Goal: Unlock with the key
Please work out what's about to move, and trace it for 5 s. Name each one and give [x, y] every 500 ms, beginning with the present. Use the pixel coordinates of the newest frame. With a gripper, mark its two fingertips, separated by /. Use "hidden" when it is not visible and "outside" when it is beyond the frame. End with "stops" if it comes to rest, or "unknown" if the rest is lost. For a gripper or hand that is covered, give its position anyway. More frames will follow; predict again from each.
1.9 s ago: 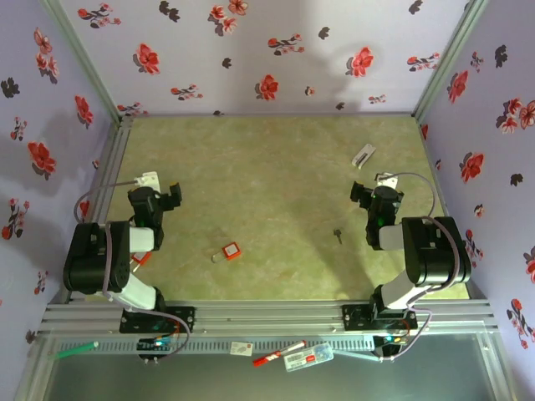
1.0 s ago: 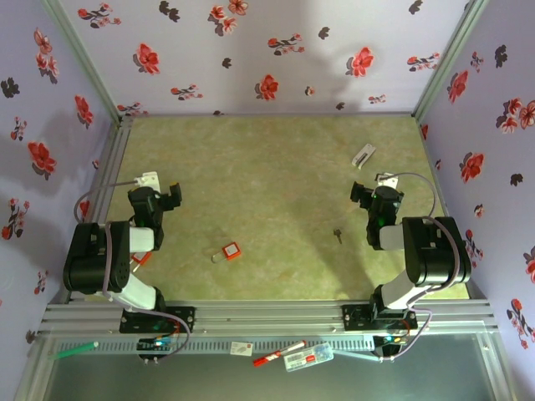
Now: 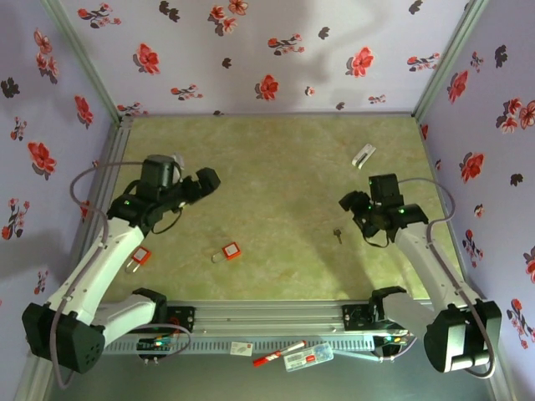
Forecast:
small metal key: [338, 236] [338, 236] [338, 236] hidden hidden hidden hidden hidden [250, 170] [244, 175] [245, 177]
robot's left gripper: [192, 194]/[215, 179] [206, 215]/[229, 198] [203, 224]/[226, 207] [202, 226]/[226, 209] [215, 227]/[238, 209] [259, 196]/[268, 167] [262, 176]/[261, 144] [259, 167]/[256, 139] [262, 181]/[259, 151] [259, 175]/[255, 155] [254, 174]/[250, 157]
robot's right gripper: [345, 204]/[357, 221] [338, 220]/[346, 232] [335, 224]/[341, 234] [337, 229]/[340, 233] [338, 221]/[338, 222] [300, 166]/[300, 166] [267, 155]/[267, 155] [260, 163]/[260, 163] [255, 164]/[255, 164] [244, 174]/[244, 174] [251, 178]/[251, 178]

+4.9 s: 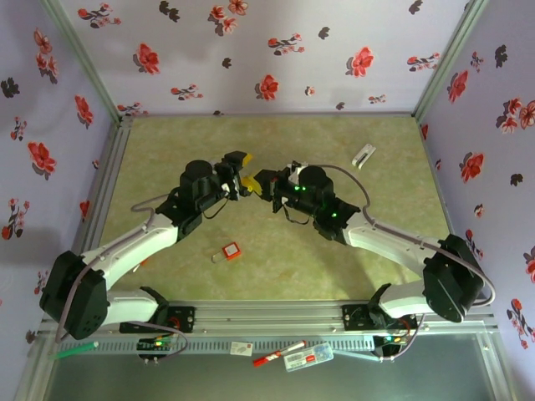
small metal key: [244, 177] [250, 177] [248, 174] [245, 170] [243, 166] [244, 166] [244, 167] [255, 177] [269, 188] [275, 195] [282, 202]
robot's left gripper: [255, 174]/[251, 156] [250, 174]/[248, 162] [249, 169]/[249, 169] [240, 159]/[240, 159] [240, 156]/[240, 155] [244, 154]/[244, 154] [244, 155]/[244, 155] [237, 173]/[242, 155] [194, 185]/[217, 168] [212, 238]/[236, 252] [222, 242]/[236, 262]
robot's right gripper: [250, 178]/[250, 178] [255, 179]/[255, 180] [256, 178]/[256, 178] [258, 159]/[259, 173] [248, 162]/[248, 173] [245, 164]/[246, 170] [247, 167]/[247, 168] [253, 167]/[253, 168] [273, 193]/[273, 194] [285, 212]/[285, 212] [286, 212]/[287, 212]

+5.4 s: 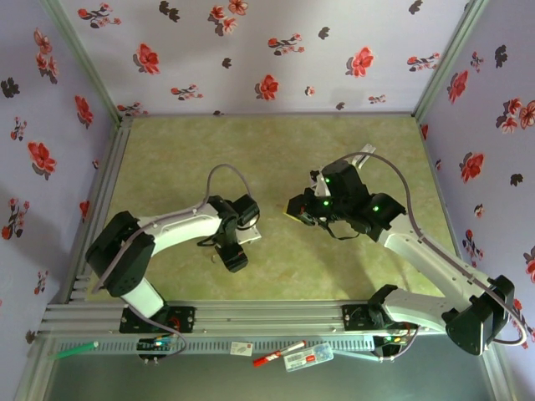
small metal key: [287, 208] [285, 205] [289, 205] [289, 216] [270, 240] [264, 239] [263, 239] [263, 238] [262, 240] [261, 243] [260, 245]
red padlock: [227, 252] [227, 252] [231, 245] [238, 236] [243, 240] [246, 242] [246, 242] [245, 241] [245, 244] [245, 246] [245, 249]
robot's left gripper: [225, 245]/[236, 265] [224, 248]/[233, 261] [226, 249]/[231, 257] [237, 230]/[239, 243] [245, 229]/[245, 242] [247, 234]/[247, 247] [248, 234]/[249, 247] [247, 235]/[247, 248] [247, 236]/[247, 249] [246, 239]/[247, 252] [245, 243]/[245, 256]
robot's right gripper: [286, 211]/[287, 211] [285, 207]/[285, 208] [295, 204]/[295, 204] [289, 228]/[289, 228] [276, 243]/[276, 243] [269, 241]/[269, 241] [268, 240]/[268, 240] [269, 240]/[269, 240] [268, 241]/[269, 241] [267, 246]/[268, 246] [266, 249]/[266, 249]

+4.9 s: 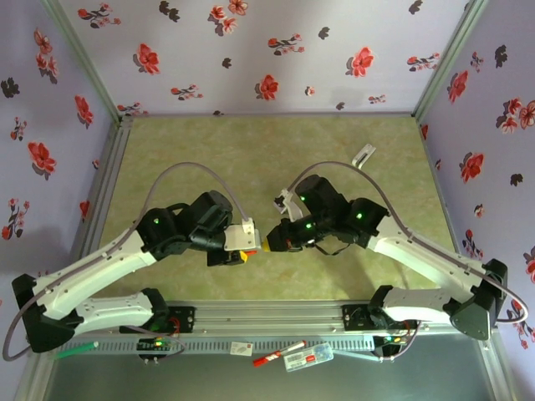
small metal key: [260, 245] hidden hidden hidden hidden hidden [273, 231] [278, 234] [282, 235] stops
red padlock: [245, 248] [245, 252] [245, 256] [247, 254] [251, 250] [256, 238] [259, 231] [262, 239] [267, 241] stops
robot's left gripper: [245, 242]/[245, 255] [244, 247]/[245, 259] [243, 250]/[243, 262] [245, 246]/[245, 259] [249, 244]/[249, 257] [254, 228]/[255, 240] [257, 224]/[260, 235] [265, 233]/[269, 245] [269, 236]/[271, 249] [271, 237]/[274, 248] [274, 235]/[277, 247]
robot's right gripper: [266, 248]/[267, 248] [265, 252]/[265, 252] [265, 257]/[265, 257] [259, 255]/[259, 255] [260, 254]/[260, 254] [264, 237]/[265, 238] [270, 227]/[271, 232] [297, 211]/[303, 226] [284, 227]/[294, 237] [281, 233]/[291, 240] [278, 239]/[287, 243]

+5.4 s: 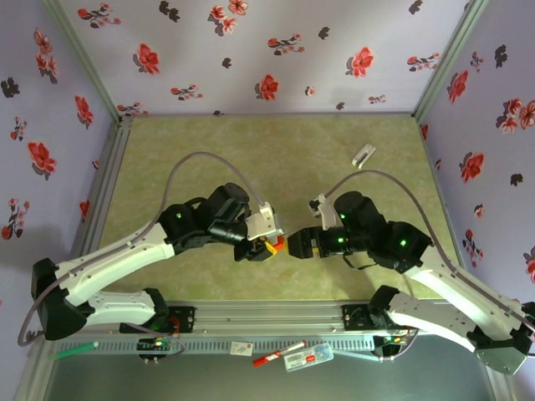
small metal key: [284, 236] [282, 238] [282, 239] [283, 239] [284, 239] [285, 239] [287, 240] [291, 224] [289, 222] stops
red padlock: [272, 243] [267, 242] [267, 242] [268, 242] [269, 242] [269, 244] [276, 247] [280, 230] [278, 228] stops
robot's left gripper: [273, 238]/[275, 250] [267, 236]/[267, 248] [267, 237]/[267, 250] [269, 237]/[269, 249] [271, 237]/[270, 249] [270, 237]/[269, 251] [239, 208]/[255, 238] [246, 218]/[262, 228] [257, 223]/[266, 228] [261, 230]/[269, 234] [265, 235]/[266, 236]
robot's right gripper: [285, 246]/[300, 243] [284, 248]/[294, 219] [275, 247]/[281, 218] [275, 253]/[279, 227] [273, 248]/[275, 233] [273, 248]/[274, 236] [281, 252]/[282, 240] [286, 234]/[288, 222] [282, 231]/[284, 220] stops

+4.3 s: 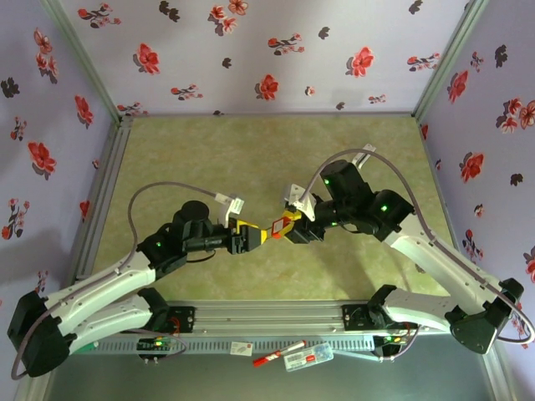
small metal key: [289, 222] [291, 220] [292, 219] [293, 217] hidden hidden hidden hidden hidden hidden [282, 245]
robot's left gripper: [258, 229]/[267, 234] [265, 232]/[268, 233] [259, 243]/[261, 244] [233, 210]/[253, 215] [226, 190]/[251, 195] [213, 192]/[239, 195] [207, 199]/[233, 202] [201, 203]/[227, 207] [195, 208]/[221, 212] [205, 209]/[232, 209] [217, 203]/[245, 203]
robot's right gripper: [282, 231]/[284, 220] [282, 231]/[284, 220] [284, 227]/[286, 215] [286, 222]/[292, 213] [308, 202]/[318, 197] [299, 205]/[309, 202] [287, 210]/[298, 209] [279, 221]/[290, 221] [273, 226]/[296, 226] [298, 204]/[325, 209] [353, 216]/[382, 231]

